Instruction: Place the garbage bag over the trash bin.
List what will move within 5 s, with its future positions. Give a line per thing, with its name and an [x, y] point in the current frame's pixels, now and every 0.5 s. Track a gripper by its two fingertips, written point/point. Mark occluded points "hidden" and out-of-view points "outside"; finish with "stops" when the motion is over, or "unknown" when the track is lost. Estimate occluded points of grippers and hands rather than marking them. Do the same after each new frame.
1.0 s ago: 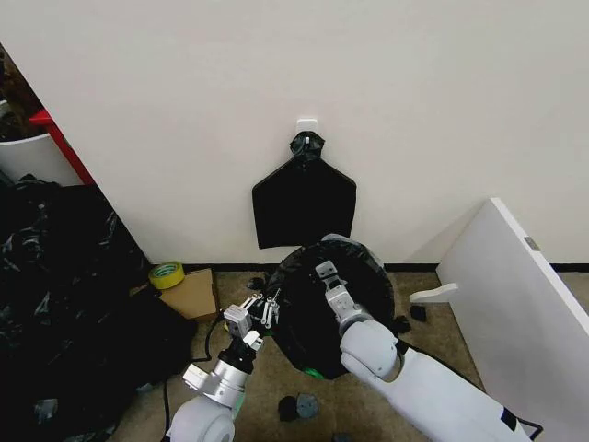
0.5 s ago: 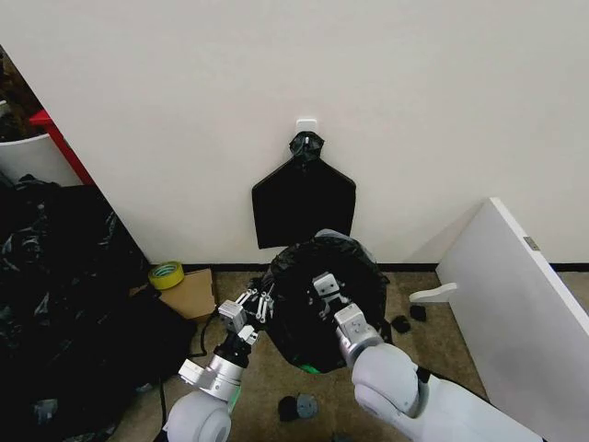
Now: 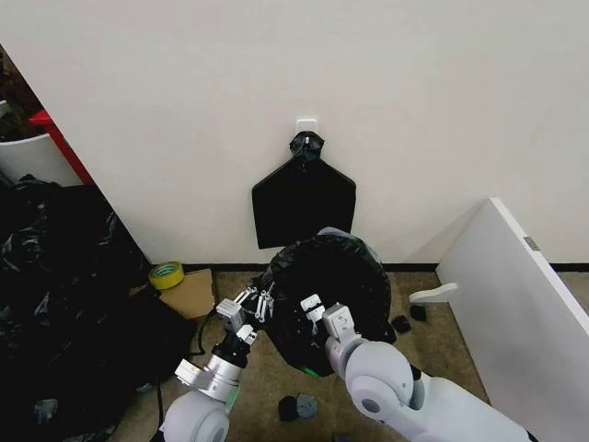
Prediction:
black garbage bag: [325, 303] [328, 300] [309, 291] [275, 277] [248, 264] [251, 259] [254, 254] [263, 264] [276, 284] [287, 302] [292, 313]
pale green trash bin: [325, 305] [328, 302] [310, 294] [278, 283] [253, 273] [258, 268] [260, 260] [267, 268] [278, 285] [288, 301] [293, 308]
robot's left gripper: [273, 269]/[275, 270] [277, 269]/[279, 270] [265, 269]/[267, 269] [218, 274]/[220, 273] [198, 266]/[199, 265] [207, 263]/[209, 262] [211, 261]/[213, 260] [212, 263]/[213, 262] [212, 266]/[213, 265] [241, 272]/[243, 273] [253, 278]/[255, 280]
robot's right gripper: [296, 312]/[295, 312] [308, 292]/[308, 292] [274, 267]/[270, 270] [323, 252]/[296, 267] [332, 293]/[294, 308] [316, 288]/[281, 302] [331, 276]/[298, 295] [357, 291]/[322, 307] [351, 275]/[316, 295] [368, 207]/[338, 233] [363, 229]/[350, 267]

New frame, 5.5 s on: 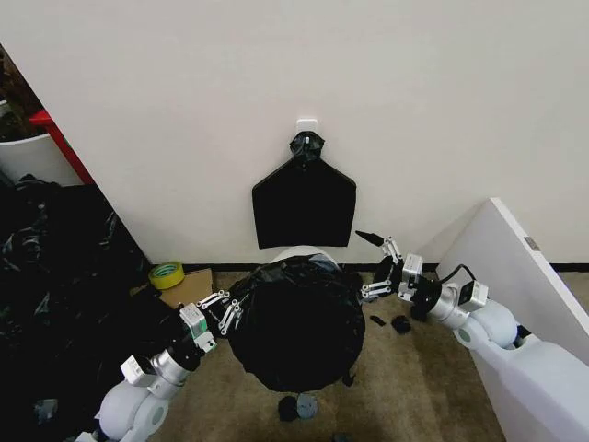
black garbage bag: [296, 323] [293, 317] [292, 307] [281, 305] [274, 321] stops
pale green trash bin: [297, 316] [294, 312] [293, 307] [281, 307] [274, 325] [276, 328] stops
robot's left gripper: [253, 278]/[254, 279] [257, 281]/[259, 282] [244, 270]/[246, 271] [232, 275]/[234, 275] [230, 306]/[231, 305] [235, 315]/[239, 314] [208, 332]/[228, 325] [191, 326]/[226, 317] [183, 250]/[232, 252] [155, 243]/[204, 239] [146, 245]/[191, 243]
robot's right gripper: [355, 236]/[338, 271] [368, 225]/[343, 254] [366, 224]/[343, 257] [377, 199]/[338, 223] [359, 214]/[316, 243] [357, 219]/[314, 248] [358, 223]/[315, 250] [368, 224]/[324, 250] [436, 217]/[389, 225] [474, 227]/[426, 230] [485, 236]/[439, 235]

